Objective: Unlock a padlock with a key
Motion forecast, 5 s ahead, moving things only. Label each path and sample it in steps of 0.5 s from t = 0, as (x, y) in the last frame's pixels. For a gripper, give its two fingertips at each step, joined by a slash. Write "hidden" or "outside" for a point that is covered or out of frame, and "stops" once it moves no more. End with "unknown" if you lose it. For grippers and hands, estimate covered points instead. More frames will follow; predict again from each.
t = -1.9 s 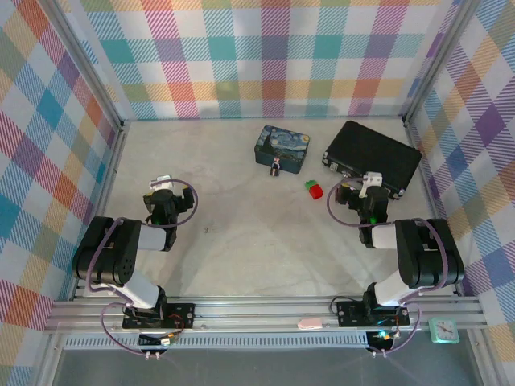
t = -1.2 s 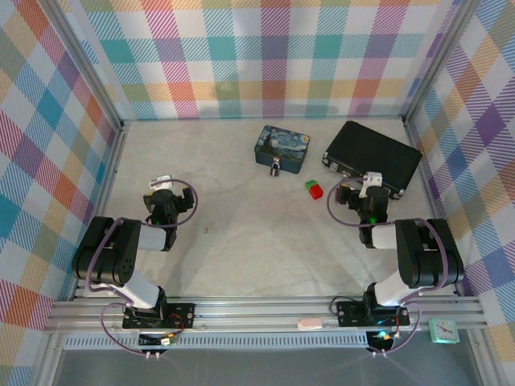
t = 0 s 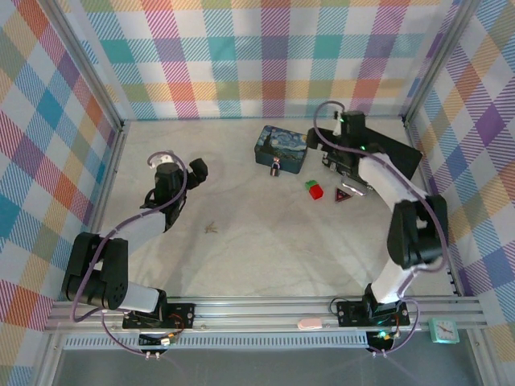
blue Starry Night tin box: (282, 149) (277, 151) (260, 160) (244, 176) (239, 185) stops
small metal padlock: (275, 168) (273, 170) (259, 181) (247, 197) (245, 207) stops
small keys on a ring: (210, 229) (210, 229) (210, 229) (210, 229) hidden hidden hidden (234, 225) (243, 229) (253, 234) (264, 237)
robot's left gripper: (171, 172)/(196, 161) (173, 186)/(197, 174) (173, 193)/(196, 180) (172, 203)/(195, 190) (187, 220)/(204, 214) (205, 230)/(214, 229) (231, 230)/(232, 230) (205, 209)/(229, 205) (174, 208)/(194, 195) (182, 208)/(199, 196) (222, 207)/(238, 198)
robot's right gripper: (314, 135)/(340, 139) (282, 129)/(306, 128) (266, 136)/(287, 131) (230, 166)/(243, 151) (237, 172)/(255, 154) (262, 190)/(288, 181) (272, 204)/(299, 198) (245, 223)/(267, 216) (227, 227)/(239, 223) (238, 222)/(238, 222) (267, 221)/(267, 221)

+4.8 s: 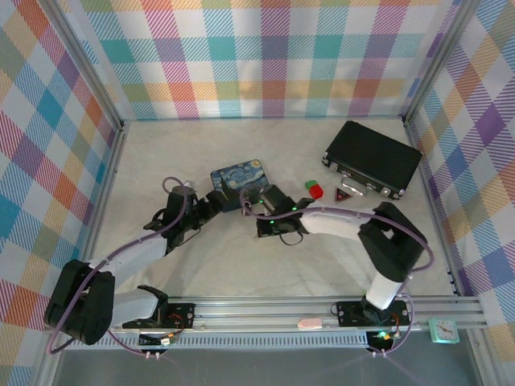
small keys on a ring: (258, 236) (271, 239) (279, 240) (279, 240) hidden (281, 218) (281, 202) (281, 180) (274, 172) (272, 175) (270, 178)
robot's left gripper: (206, 206)/(222, 196) (234, 204)/(249, 195) (234, 199)/(249, 190) (229, 200)/(246, 191) (226, 197)/(243, 187) (235, 194)/(249, 186) (253, 197)/(265, 191) (259, 195)/(263, 182) (273, 182)/(272, 171) (277, 178)/(274, 168) (277, 175)/(277, 173)
robot's right gripper: (261, 226)/(261, 225) (272, 218)/(272, 218) (285, 231)/(297, 230) (283, 239)/(295, 237) (289, 236)/(289, 236) (289, 216)/(289, 216) (290, 202)/(290, 202) (289, 179)/(289, 179) (280, 171)/(280, 171) stops

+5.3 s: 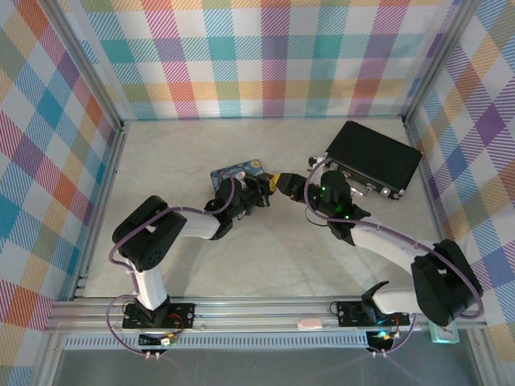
small keys on a ring: (270, 184) (273, 190) (260, 188) (260, 186) (259, 186) (255, 180) (257, 177) (265, 182) stops
robot's left gripper: (276, 174)/(276, 173) (273, 170)/(273, 170) (262, 165)/(262, 165) (260, 160)/(260, 160) (259, 157)/(260, 157) (256, 158)/(260, 157) (248, 158)/(256, 157) (263, 169)/(267, 170) (266, 172)/(266, 172) (263, 167)/(263, 167) (263, 166)/(264, 166)
robot's right gripper: (279, 173)/(285, 175) (295, 173)/(313, 177) (279, 180)/(287, 179) (267, 179)/(270, 177) (259, 182)/(262, 179) (258, 182)/(258, 182) (264, 188)/(264, 187) (268, 186)/(268, 186) (267, 186)/(267, 185) (269, 182)/(273, 180) (267, 179)/(267, 179)

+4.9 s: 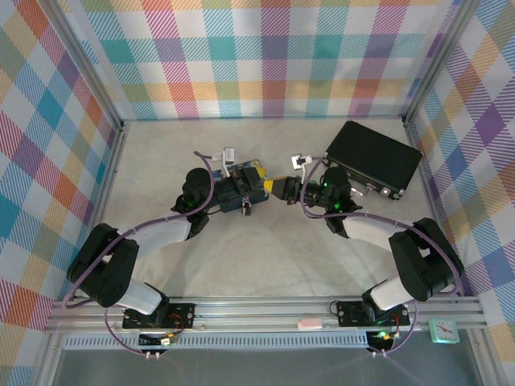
blue Starry Night tin box: (240, 186) (240, 186) (240, 186) (238, 181) (237, 179) (237, 175) (238, 171) stops
small metal padlock: (246, 208) (246, 208) (248, 207) hidden hidden hidden (252, 191) stops
small keys on a ring: (262, 184) (265, 190) (279, 199) (280, 198) (281, 200) (272, 206) (263, 208) (260, 205) stops
robot's left gripper: (264, 167)/(264, 167) (245, 177)/(255, 174) (235, 206)/(246, 204) (239, 202)/(249, 201) (248, 196)/(251, 196) (250, 189)/(252, 187) (253, 187)/(254, 186) stops
robot's right gripper: (267, 179)/(267, 179) (271, 186)/(271, 186) (282, 200)/(283, 200) (285, 198)/(285, 198) (285, 199)/(285, 199) (275, 211)/(275, 212) (262, 204)/(263, 204) stops

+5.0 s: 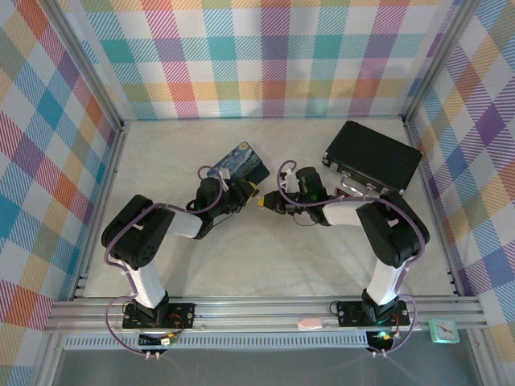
small keys on a ring: (260, 202) (260, 201) (259, 199) (260, 199) (262, 199) (257, 199) (258, 196) (262, 196) (263, 194) stops
robot's right gripper: (261, 200)/(261, 200) (261, 198)/(262, 198) (260, 195)/(260, 195) (262, 196)/(262, 196) (263, 195)/(263, 195) (258, 192)/(258, 192) (259, 190)/(259, 190) (259, 190)/(260, 191) (274, 181)/(277, 187) (267, 186)/(271, 190) (262, 183)/(264, 186)

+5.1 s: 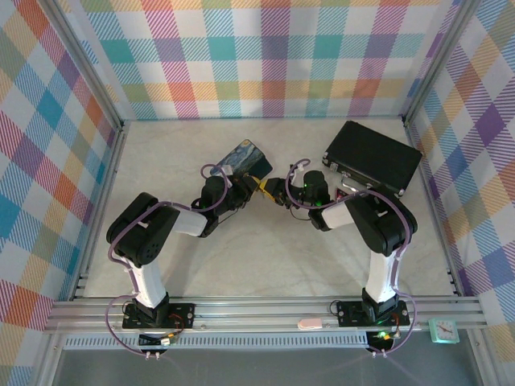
blue Starry Night tin box: (241, 167) (241, 167) (240, 166) (238, 153) (237, 156) (243, 171) (245, 177) (245, 179) (245, 179) (245, 179) (245, 175)
small metal padlock: (256, 185) (256, 185) (253, 182) (244, 168) (243, 170) (246, 186) (248, 195) hidden hidden hidden hidden
small keys on a ring: (262, 191) (262, 190) (259, 187) (253, 178) (253, 180) (257, 197) (259, 207) hidden hidden hidden hidden
robot's left gripper: (257, 180)/(258, 179) (257, 180)/(258, 179) (255, 179)/(255, 177) (246, 166)/(247, 166) (244, 167)/(245, 166) (250, 185)/(252, 184) (249, 199)/(251, 198) (233, 204)/(245, 195) (196, 194)/(211, 181) (195, 196)/(209, 183) (193, 174)/(207, 161)
robot's right gripper: (261, 182)/(263, 185) (261, 185)/(263, 187) (261, 184)/(261, 184) (255, 171)/(254, 172) (253, 173)/(253, 173) (261, 186)/(262, 195) (272, 191)/(281, 198) (260, 199)/(274, 198) (240, 211)/(253, 203) (248, 211)/(257, 203) (250, 205)/(255, 201)

